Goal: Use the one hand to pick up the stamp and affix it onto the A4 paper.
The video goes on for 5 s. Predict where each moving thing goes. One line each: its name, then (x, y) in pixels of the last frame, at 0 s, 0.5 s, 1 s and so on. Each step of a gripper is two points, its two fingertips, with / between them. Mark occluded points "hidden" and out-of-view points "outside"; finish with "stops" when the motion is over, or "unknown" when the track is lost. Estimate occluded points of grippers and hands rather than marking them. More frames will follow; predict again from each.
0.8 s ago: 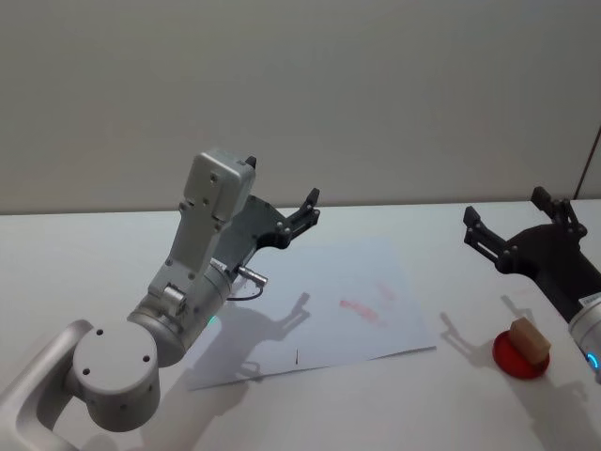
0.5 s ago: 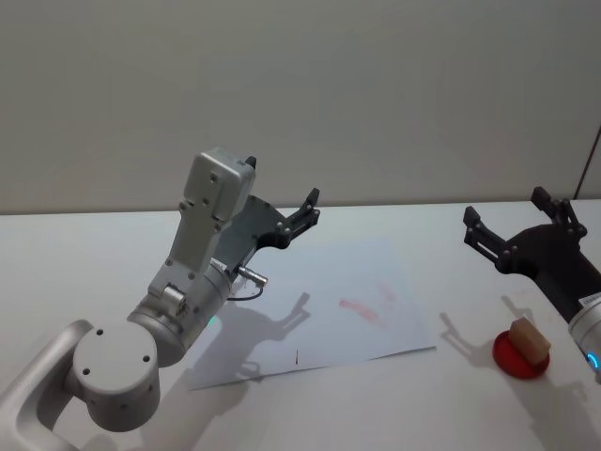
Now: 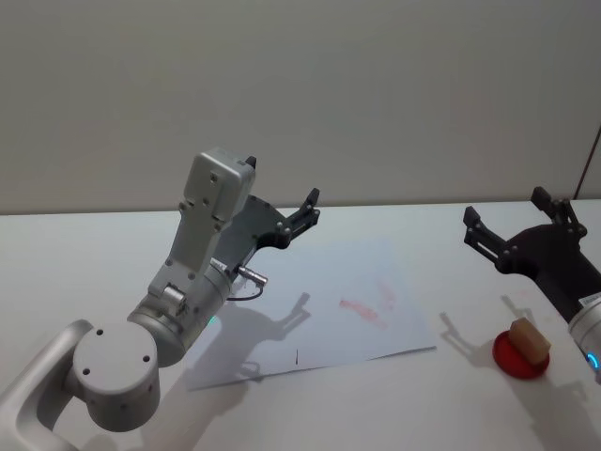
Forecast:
robot's right gripper: (469, 215)/(532, 196) (469, 216)/(533, 197) (496, 247)/(561, 229) (519, 301)/(585, 284) (511, 338)/(574, 320) (509, 358)/(570, 339) (507, 362)/(567, 342) (505, 354)/(565, 334) (499, 343)/(558, 323) (499, 342)/(547, 326) (511, 338)/(532, 331)

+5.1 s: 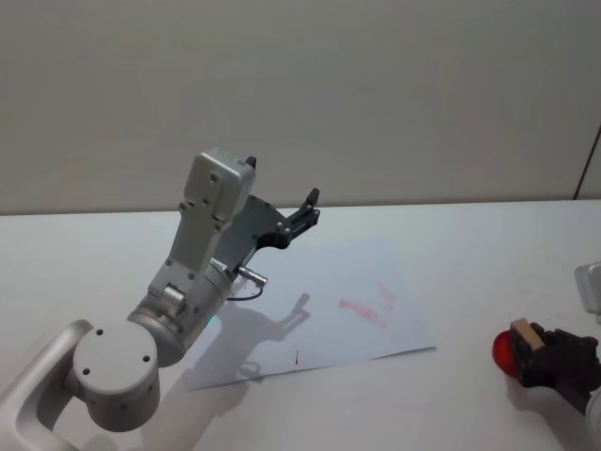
wooden stamp: (526, 340) (510, 313) (477, 281) (418, 287) (389, 314) (386, 312) (402, 268) (457, 266) (516, 303) (532, 325) (524, 335)
robot's right gripper: (514, 338)/(530, 332) (511, 322)/(524, 318) (465, 276)/(477, 270) (403, 284)/(414, 277) (378, 319)/(387, 311) (374, 323)/(383, 315) (379, 273)/(390, 266) (450, 253)/(463, 247) (513, 310)/(527, 305) (527, 320)/(540, 315) (511, 336)/(523, 331)

